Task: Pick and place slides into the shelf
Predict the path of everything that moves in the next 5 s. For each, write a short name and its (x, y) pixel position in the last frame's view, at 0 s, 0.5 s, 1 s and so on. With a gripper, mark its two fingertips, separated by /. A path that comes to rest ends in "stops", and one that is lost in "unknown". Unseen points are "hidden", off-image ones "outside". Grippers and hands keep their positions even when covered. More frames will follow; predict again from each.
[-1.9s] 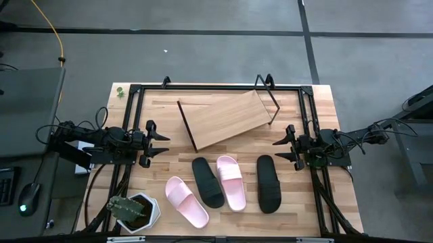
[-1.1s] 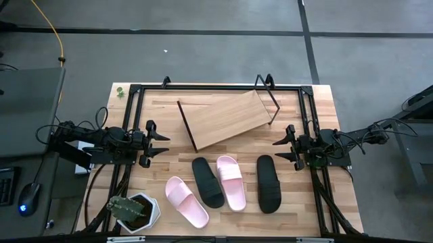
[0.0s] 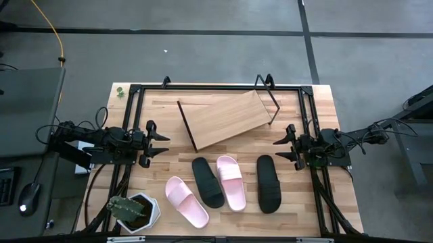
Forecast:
robot's left gripper: (170, 141)/(169, 149) (169, 138)/(168, 146) (162, 128)/(161, 137) (159, 123)/(159, 131) (153, 120)/(152, 128) (162, 121)/(161, 130) stops
robot's right gripper: (275, 153)/(273, 144) (275, 153)/(273, 144) (273, 148)/(272, 140) (276, 146)/(274, 138) (285, 139)/(284, 130) (282, 133)/(281, 122) (270, 133)/(269, 121) (270, 147)/(268, 136) (271, 173)/(269, 161) (272, 195)/(271, 184) (272, 205)/(273, 195)

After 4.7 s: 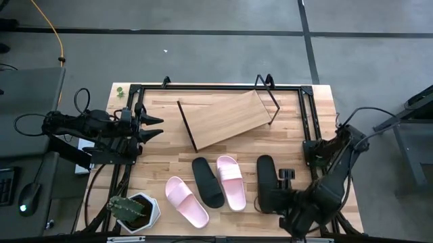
robot's right gripper: (272, 201)/(272, 190) (272, 208)/(273, 197) (272, 213)/(273, 203) (268, 218)/(269, 208) (260, 222)/(261, 212) (264, 217)/(265, 207) (263, 219)/(264, 210) (264, 217)/(265, 207) (268, 208)/(270, 200) (265, 204)/(267, 196) (266, 201)/(267, 193)

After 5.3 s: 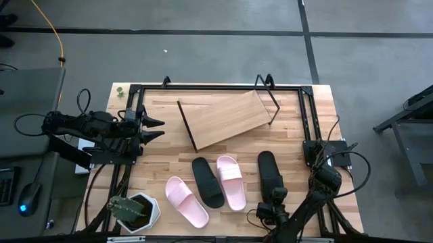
black slide sandal: (271, 180) (271, 180) (271, 179) (273, 176) (275, 173) stops
robot's right gripper: (269, 196)/(271, 189) (269, 195)/(270, 188) (267, 194)/(268, 187) (266, 193)/(267, 186) (271, 185)/(273, 178) (271, 188)/(272, 181) (270, 188)/(272, 181) (269, 187)/(271, 180) (269, 186)/(271, 180) (269, 186)/(271, 180) (270, 183)/(270, 182)

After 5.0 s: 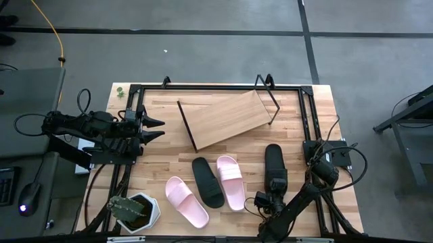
black slide sandal: (275, 172) (274, 172) (272, 172) (270, 172) (266, 171) (258, 171) (255, 152) (253, 135) (259, 122) (265, 108) (254, 112)
robot's right gripper: (270, 183)/(270, 182) (269, 182)/(269, 182) (268, 181)/(268, 181) (266, 178)/(266, 178) (264, 174)/(264, 174) (262, 168)/(262, 168) (258, 153)/(258, 153) (260, 136)/(260, 136) (268, 119)/(268, 119) (272, 113)/(272, 113) (258, 114)/(258, 114)

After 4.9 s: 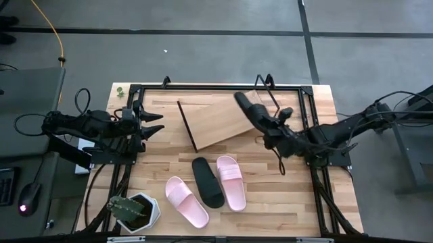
black slide sandal: (255, 113) (251, 106) (251, 101) (256, 101) (256, 104) (257, 107) (259, 111) (262, 114) stops
robot's right gripper: (262, 116)/(262, 116) (255, 103)/(255, 103) (254, 99)/(254, 99) (256, 98)/(256, 98) (259, 100)/(259, 100) (260, 107)/(260, 107) (262, 113)/(262, 113) (265, 118)/(264, 117) (265, 120)/(265, 114) (264, 122)/(263, 114) (258, 125)/(258, 117)

